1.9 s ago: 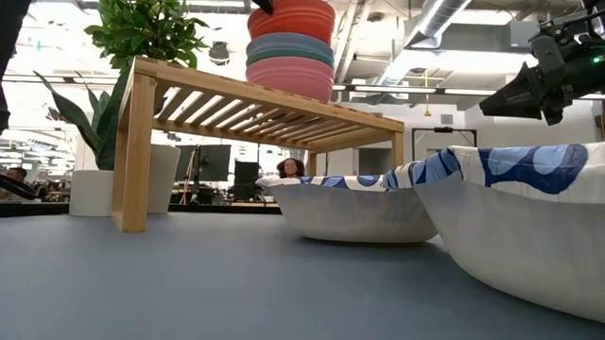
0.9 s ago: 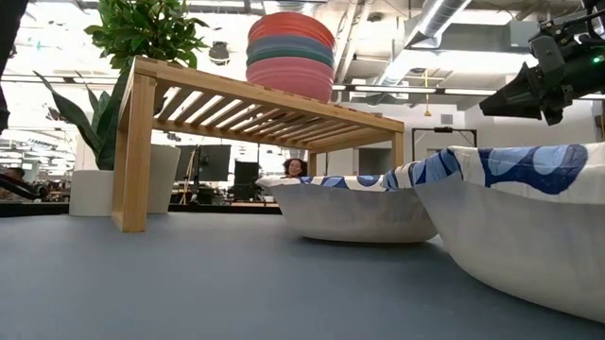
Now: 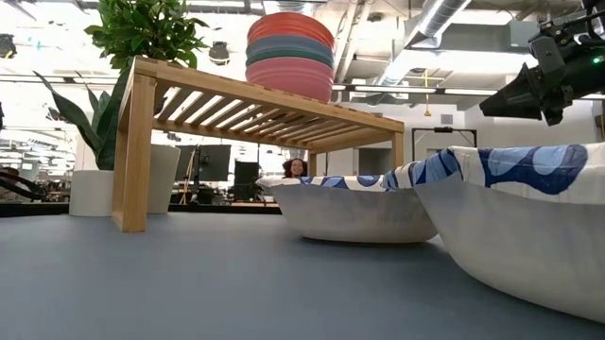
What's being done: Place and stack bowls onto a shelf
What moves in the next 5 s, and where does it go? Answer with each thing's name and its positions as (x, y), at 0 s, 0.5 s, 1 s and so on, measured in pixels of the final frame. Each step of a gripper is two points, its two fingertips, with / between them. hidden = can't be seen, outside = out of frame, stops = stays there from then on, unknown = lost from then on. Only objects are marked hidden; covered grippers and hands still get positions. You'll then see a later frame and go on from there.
robot's left gripper: outside outside (296, 6)/(296, 6) outside outside outside outside outside outside outside outside

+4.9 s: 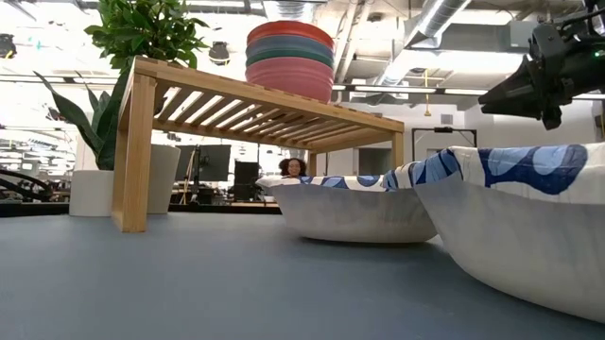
robot's left gripper: outside outside outside (321, 68)/(305, 60) (326, 130)/(303, 136) (330, 138)/(316, 148) (325, 147)/(325, 147) (349, 98)/(349, 98) (353, 93)/(349, 93) (356, 118)/(347, 122) (343, 172)/(332, 185)

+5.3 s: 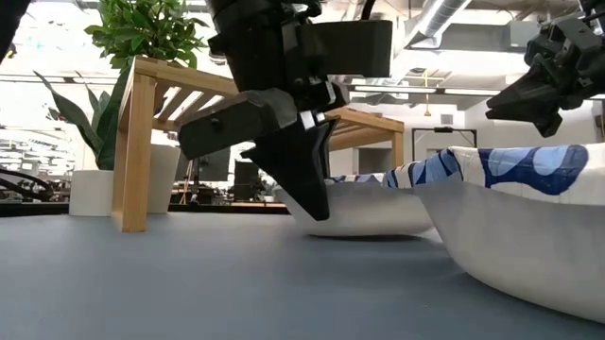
white paper bowl with blue patterned rim: (361, 205) (367, 162) (319, 83) (271, 3) (249, 15) (227, 27) (203, 54) (204, 59) stops
robot's left gripper: (338, 175)/(336, 177) (352, 115)/(352, 115) outside outside (243, 17)/(243, 17) outside (201, 33)/(201, 33) (200, 41)/(199, 41) (199, 42)/(190, 38) (221, 9)/outside outside

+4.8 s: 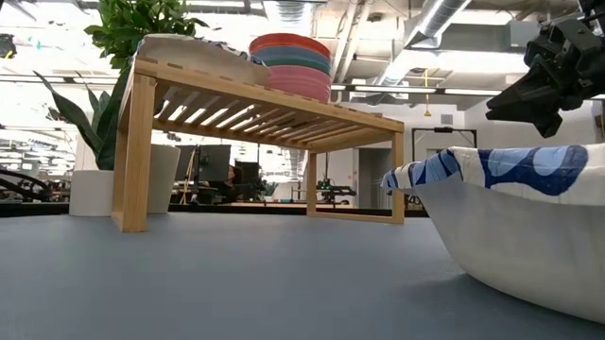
white paper bowl with blue patterned rim: (539, 227) (539, 227) (539, 227) (539, 227) (539, 227) (539, 227) (539, 227) (534, 222) (525, 212) (522, 208) (522, 208)
white paper bowl with blue patterned rim: hidden hidden hidden hidden hidden hidden hidden hidden (440, 213) (425, 215) (425, 215)
robot's left gripper: outside outside outside (512, 27)/(534, 33) (505, 36)/(526, 40) outside outside outside outside outside outside
robot's right gripper: (488, 106)/(487, 116) (488, 106)/(487, 116) (489, 108)/(488, 118) (489, 108)/(488, 119) (490, 110)/(489, 121) (488, 155)/(490, 160) (540, 187)/(540, 187) (578, 213)/(579, 213) (411, 170)/(411, 170) (585, 95)/(585, 96) outside

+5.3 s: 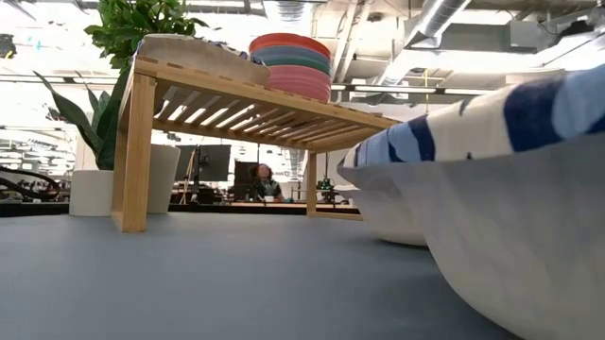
white paper bowl with blue patterned rim: (522, 208) (520, 206) (495, 188) (493, 187) (493, 187) (493, 187) (493, 164) (474, 144) (399, 199) (388, 220) (388, 220)
white paper bowl with blue patterned rim: (425, 215) (421, 216) (354, 211) (350, 211) (349, 211) (348, 211) (348, 211) (394, 213) (579, 222) stops
robot's right gripper: outside outside (499, 183)/(497, 184) (565, 35)/(561, 38) (539, 106)/(536, 108) (411, 128)/(410, 129) outside (522, 196)/(519, 197) (437, 157)/(436, 158) outside outside

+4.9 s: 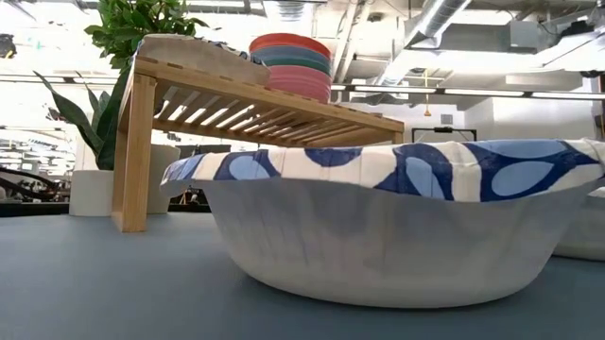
white paper bowl with blue patterned rim: (388, 220) (388, 220) (388, 220) (391, 216) (401, 207) (410, 197) (408, 198) (397, 212) (397, 219) stops
white paper bowl with blue patterned rim: (581, 222) (581, 222) (581, 222) (580, 222) (576, 221) (572, 220) (569, 219) stops
robot's left gripper: outside (284, 77)/(316, 63) (201, 106)/(237, 83) (219, 44)/(160, 33) (278, 83)/(226, 101) (298, 95)/(250, 113) (285, 107)/(284, 107) (311, 65)/(311, 65) outside (328, 30)/(296, 13) (312, 114)/(268, 117)

